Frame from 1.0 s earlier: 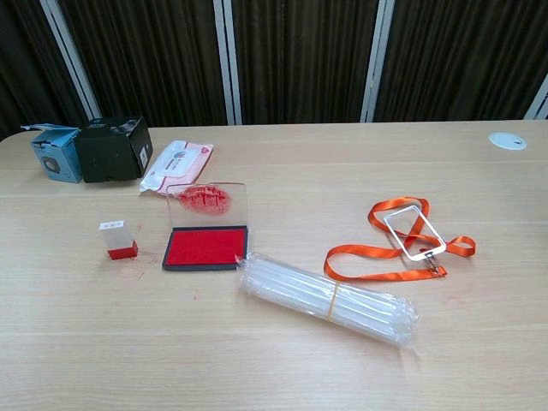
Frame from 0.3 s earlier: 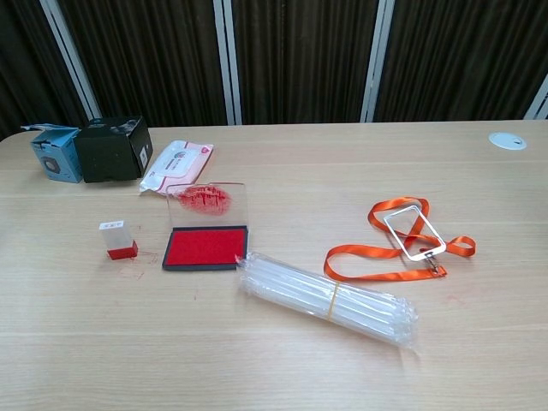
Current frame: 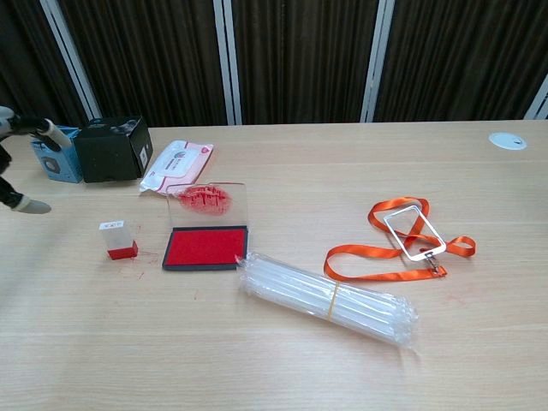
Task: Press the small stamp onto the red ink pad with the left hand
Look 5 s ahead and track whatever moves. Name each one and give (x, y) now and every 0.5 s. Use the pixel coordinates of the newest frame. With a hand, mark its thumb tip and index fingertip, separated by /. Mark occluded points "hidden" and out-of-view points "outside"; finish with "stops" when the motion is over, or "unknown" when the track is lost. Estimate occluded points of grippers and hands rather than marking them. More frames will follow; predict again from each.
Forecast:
small white stamp with red base: (119, 241) (119, 241) (119, 241) (121, 240) (121, 240) (121, 240) (121, 240) (125, 229) (176, 218) (194, 233) (195, 235)
left robot hand: (50, 208)/(69, 145) (99, 228)/(107, 199) (110, 224)/(118, 210) (112, 226)/(120, 211) (115, 234)/(123, 218) (116, 237)/(123, 223) (116, 238)/(119, 224) (121, 227)/(123, 213) (170, 217)/(176, 203) (190, 229)/(196, 217) (193, 235)/(198, 221)

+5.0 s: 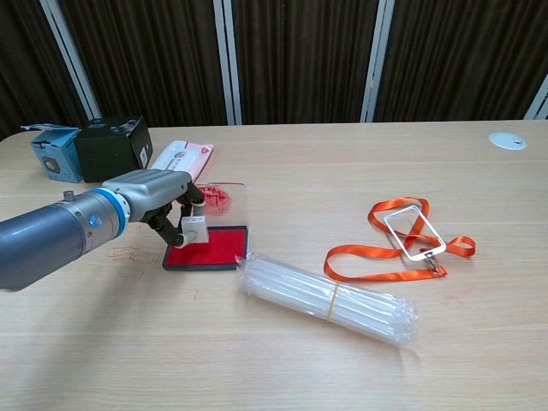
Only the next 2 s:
small white stamp with red base: (195, 235) (179, 215) (141, 213) (122, 225) (124, 235)
left robot hand: (193, 235)/(198, 221) (176, 215)/(180, 201) (136, 211)/(141, 198) (116, 224)/(121, 210) (116, 235)/(124, 218)

